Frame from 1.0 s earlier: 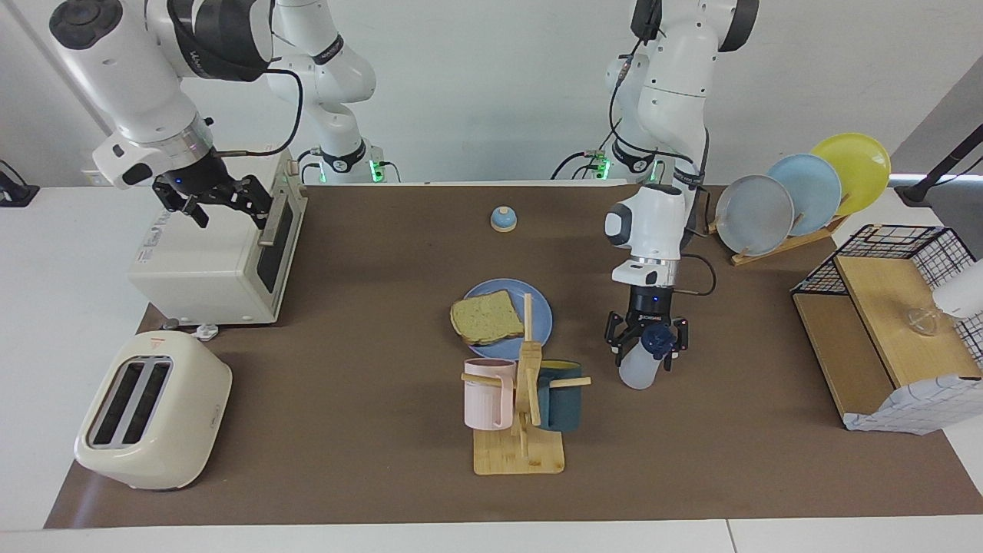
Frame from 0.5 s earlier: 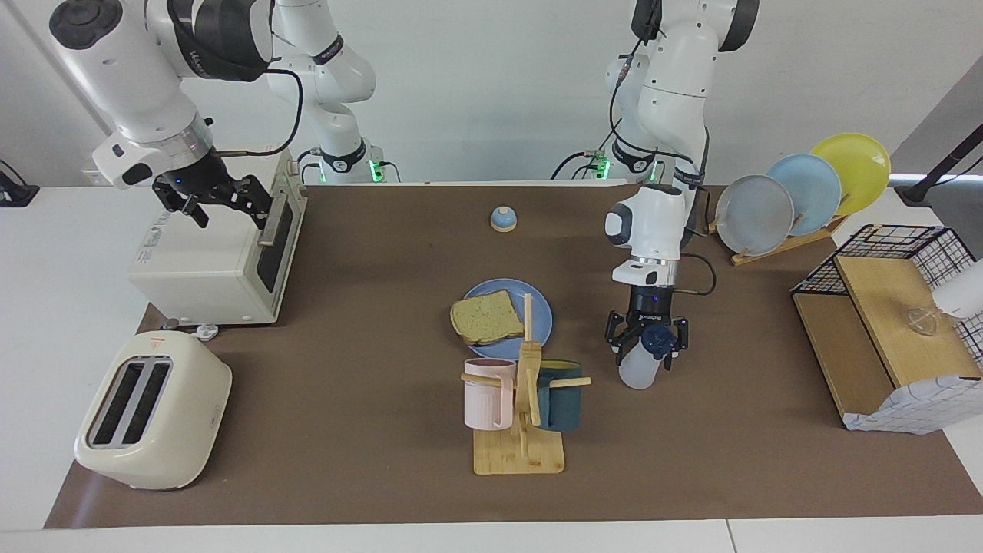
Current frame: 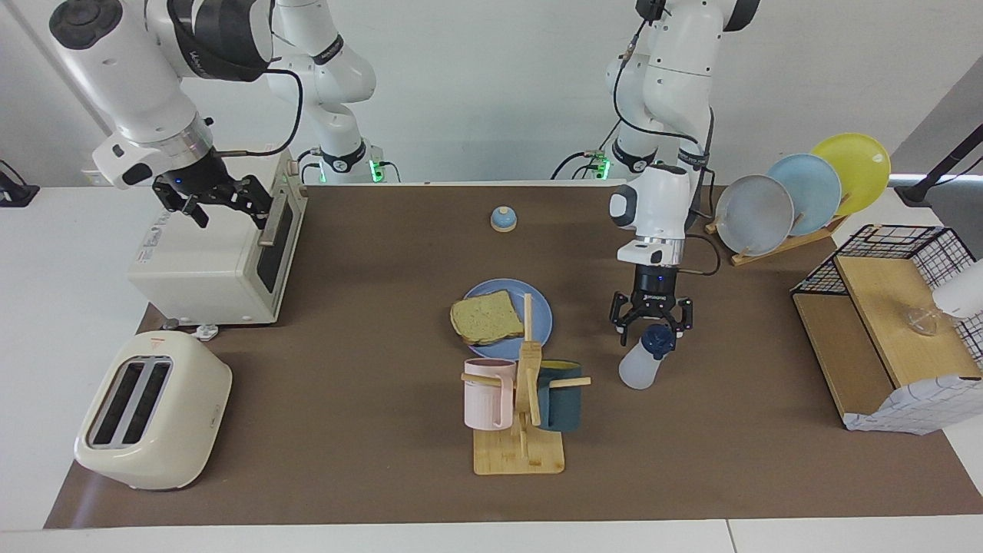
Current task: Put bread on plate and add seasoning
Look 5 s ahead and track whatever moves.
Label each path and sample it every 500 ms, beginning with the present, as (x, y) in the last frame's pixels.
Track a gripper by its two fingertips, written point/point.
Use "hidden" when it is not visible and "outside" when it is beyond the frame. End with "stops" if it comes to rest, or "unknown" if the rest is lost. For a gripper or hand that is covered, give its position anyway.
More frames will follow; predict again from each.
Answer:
robot's left gripper: (627, 347)/(672, 350) (623, 312)/(668, 319) (614, 271)/(659, 284) (634, 249)/(678, 265) (673, 228)/(722, 244) (711, 220)/(763, 232) (734, 207)/(790, 215) (739, 209)/(794, 215) (733, 210)/(788, 214) (727, 208)/(779, 206) (737, 210)/(787, 205)

